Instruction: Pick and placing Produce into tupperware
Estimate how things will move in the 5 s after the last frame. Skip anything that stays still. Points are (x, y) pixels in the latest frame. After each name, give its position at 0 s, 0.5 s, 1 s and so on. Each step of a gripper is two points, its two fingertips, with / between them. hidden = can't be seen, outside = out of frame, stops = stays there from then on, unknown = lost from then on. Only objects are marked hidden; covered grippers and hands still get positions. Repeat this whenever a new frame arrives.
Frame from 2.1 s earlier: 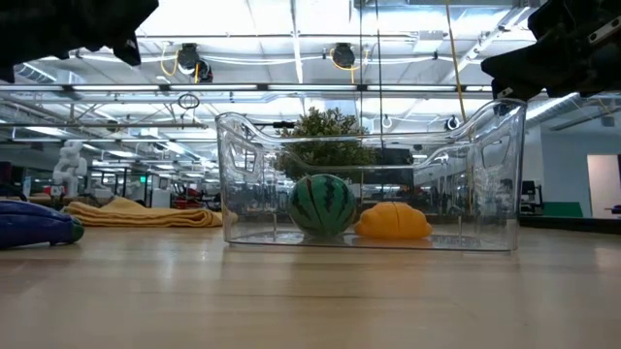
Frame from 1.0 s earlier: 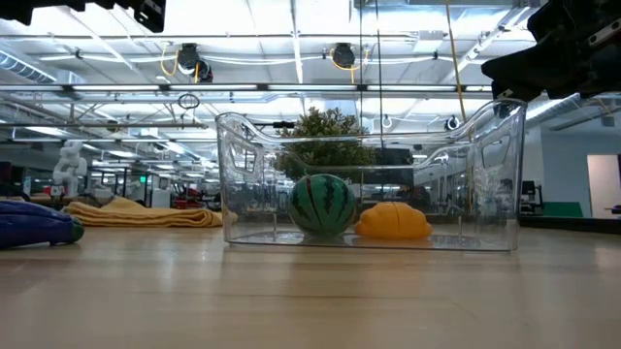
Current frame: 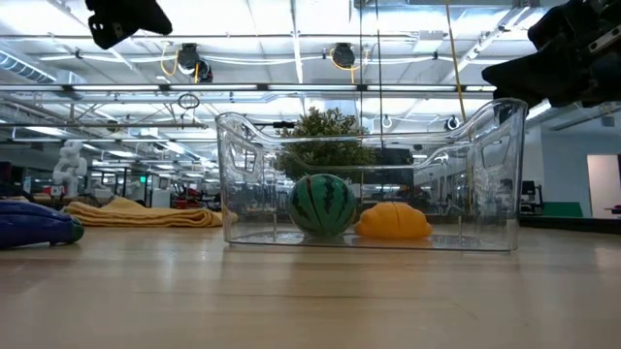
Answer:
robot's left gripper: (173, 30)/(172, 27) (144, 57)/(144, 54) (54, 115)/(55, 113) (37, 136)/(37, 132) (43, 144)/(49, 125) (52, 170)/(62, 156) (44, 199)/(56, 187) (38, 212)/(50, 203) (30, 236)/(43, 225) (31, 242)/(44, 230) (17, 265)/(25, 262)

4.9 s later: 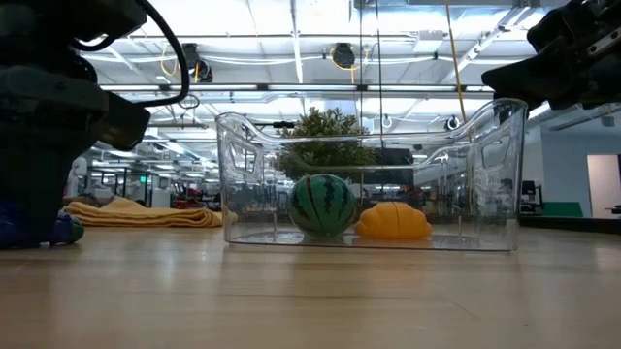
purple toy eggplant: (25, 224) (47, 207) (69, 189) (105, 151) (152, 99) (162, 54) (178, 25) (179, 5) hidden hidden hidden
robot's left gripper: (16, 265)/(24, 262) (20, 264)/(25, 264) (61, 226)/(59, 222) (93, 183)/(89, 179) (160, 121)/(156, 115) (171, 68)/(169, 56) (186, 39)/(182, 26) (198, 9)/outside outside outside outside
robot's right gripper: (486, 82)/(486, 82) (483, 84)/(483, 84) (484, 84)/(484, 84) (484, 84)/(484, 84) (484, 84)/(484, 84) (484, 84)/(484, 84) (484, 84)/(484, 84) (484, 84)/(484, 84) (483, 78)/(483, 78) (482, 68)/(482, 68) (482, 68)/(482, 68)

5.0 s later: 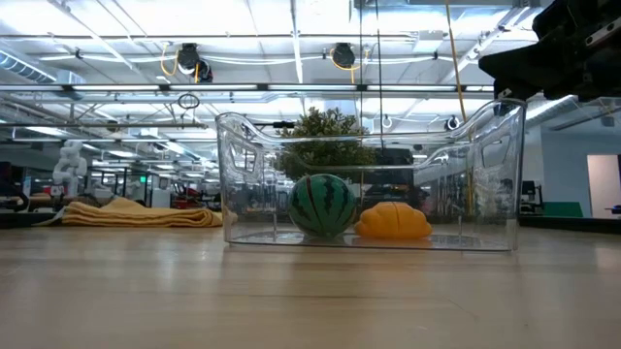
purple toy eggplant: hidden (167, 1) (163, 21) (173, 33) (184, 46) (199, 52) (241, 38) (283, 40) (303, 37) (324, 31) (345, 17)
robot's left gripper: outside outside (175, 28)/(160, 13) (176, 53)/(163, 39) (184, 62)/(174, 48) (212, 57)/(202, 42) (255, 42)/(246, 27) (298, 47)/(289, 30) (326, 58)/(318, 41) (336, 35)/(329, 17) outside

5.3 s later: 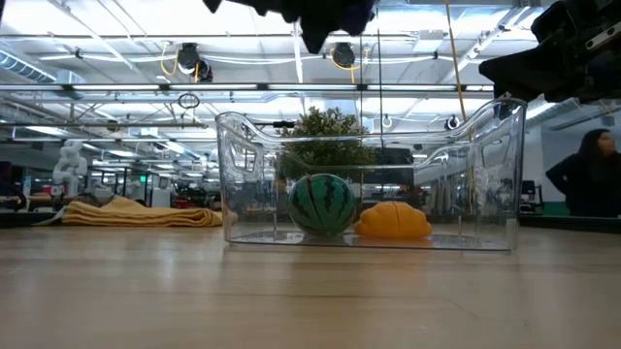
purple toy eggplant: (358, 9) (372, 51) (385, 93) (396, 129) (396, 142) (397, 154) (403, 169) (409, 184) (410, 190) stops
robot's left gripper: (373, 10)/outside (414, 67)/(411, 50) (411, 97)/(407, 82) (404, 139)/(402, 131) (408, 153)/(408, 145) (408, 163)/(410, 156) (416, 159)/(416, 151) (423, 191)/(422, 185) (421, 202)/(420, 197) stops

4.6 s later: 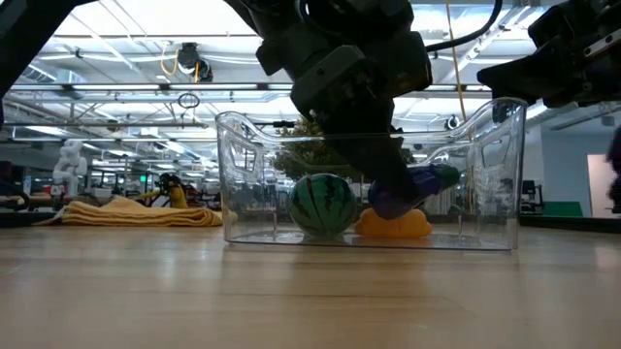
purple toy eggplant: (408, 191) (410, 191) (410, 194) (416, 212) (449, 221) (458, 223) stops
clear plastic bin: (373, 184) (373, 184) (375, 184) (395, 181) (447, 170) (471, 167) stops
green toy watermelon: (322, 206) (322, 206) (321, 205) (322, 205) (339, 205) (361, 205) (392, 205) (402, 205) (393, 205) (380, 206) (387, 206)
orange toy croissant: (393, 221) (393, 221) (396, 222) (416, 224) (461, 223) (481, 224) stops
robot's left gripper: (421, 202)/(415, 196) (423, 200)/(419, 196) (423, 207)/(418, 204) (420, 223)/(415, 222) (426, 220)/(420, 216) (439, 188)/(434, 181) (435, 156)/(431, 153) (410, 127)/(410, 126) (379, 140)/(382, 144) (387, 120)/(390, 120) (357, 117)/(360, 108)

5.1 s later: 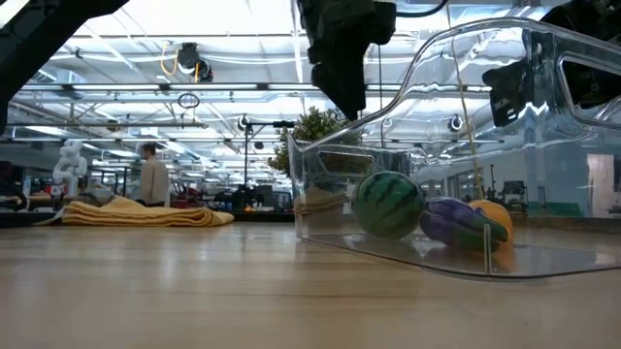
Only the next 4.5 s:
purple toy eggplant: (461, 223) (462, 224) (462, 224) (462, 224) (462, 224) (462, 224) (462, 224) (455, 224) (443, 224) (431, 224)
clear plastic bin: (472, 167) (472, 167) (472, 167) (472, 167) (472, 167) (472, 167) (470, 167) (465, 167) (457, 167) (449, 168)
green toy watermelon: (388, 206) (379, 206) (381, 205) (384, 205) (384, 206) (379, 205) (377, 205) (375, 205) (369, 205) (362, 205)
orange toy croissant: (482, 224) (482, 224) (482, 224) (482, 224) (482, 224) (482, 224) (481, 224) (477, 224) (468, 223) (460, 223)
robot's left gripper: (356, 118)/(362, 109) (341, 141)/(352, 130) (342, 145)/(354, 137) (343, 153)/(355, 143) (327, 161)/(339, 151) (319, 171)/(329, 163) (315, 185)/(324, 180) (319, 183)/(323, 182) (317, 183)/(317, 183) (317, 183)/(317, 183)
robot's right gripper: (488, 83)/(488, 83) (488, 85)/(488, 85) (488, 85)/(488, 85) (488, 84)/(488, 84) (488, 85)/(488, 85) (488, 85)/(488, 85) (487, 84)/(487, 84) (487, 84)/(487, 84) (487, 83)/(487, 83) (492, 68)/(492, 68)

